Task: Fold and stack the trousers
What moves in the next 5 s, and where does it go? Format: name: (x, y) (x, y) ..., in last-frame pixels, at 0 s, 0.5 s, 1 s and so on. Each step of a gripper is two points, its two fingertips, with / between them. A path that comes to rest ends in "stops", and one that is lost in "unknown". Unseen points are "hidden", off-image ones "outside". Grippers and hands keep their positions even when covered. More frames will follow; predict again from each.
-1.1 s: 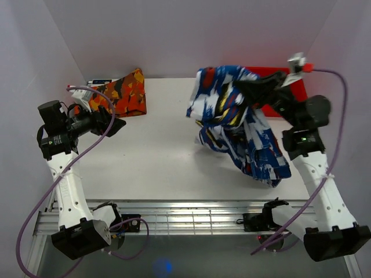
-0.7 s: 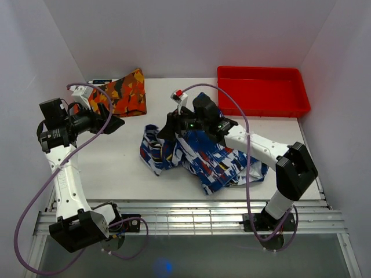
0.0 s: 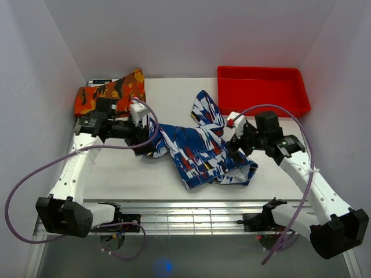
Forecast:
blue patterned trousers: (199, 148) (194, 147) (194, 147) (193, 146) (191, 141) (189, 137) (185, 130) (184, 109) (197, 93) (213, 116) (200, 113)
robot's left gripper: (148, 138)/(156, 149) (184, 171)/(183, 190) (197, 168)/(187, 185) (203, 171)/(203, 171) (195, 120)/(195, 120) (188, 118)/(188, 118) (182, 112)/(182, 112) (159, 69)/(159, 69) (105, 54)/(105, 54) (34, 42)/(34, 42) (109, 44)/(109, 44)
robot's right gripper: (227, 154)/(237, 138) (255, 171)/(266, 159) (254, 181)/(262, 169) (256, 180)/(264, 165) (251, 179)/(259, 164) (244, 176)/(251, 164) (234, 161)/(238, 156) (259, 81)/(259, 81) (310, 50)/(311, 49) outside (291, 36)/(292, 35)

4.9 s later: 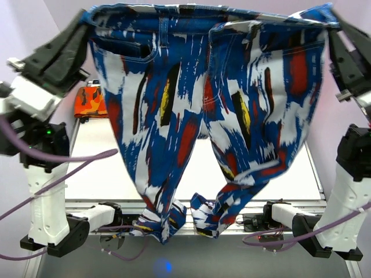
blue patterned trousers: (206, 101) (182, 147) (167, 164) (147, 171) (146, 174) (145, 174) (141, 175) (142, 172) (143, 170) (144, 170) (147, 169)
robot's left gripper: (81, 11)/(81, 11) (133, 92)/(133, 92) (114, 116)/(114, 116) (63, 149)/(79, 143) (116, 119)/(127, 129) (123, 139)/(129, 143) (108, 143)/(114, 144) (108, 148)/(112, 148) (108, 151)/(114, 152) stops
robot's right gripper: (332, 6)/(333, 5) (241, 85)/(242, 85) (195, 92)/(195, 92) (145, 98)/(152, 82) (220, 137)/(225, 122) (221, 180)/(222, 171) (218, 190)/(218, 189) (227, 132)/(230, 127) (253, 150)/(258, 137) (237, 166)/(244, 152) (248, 141)/(248, 141)

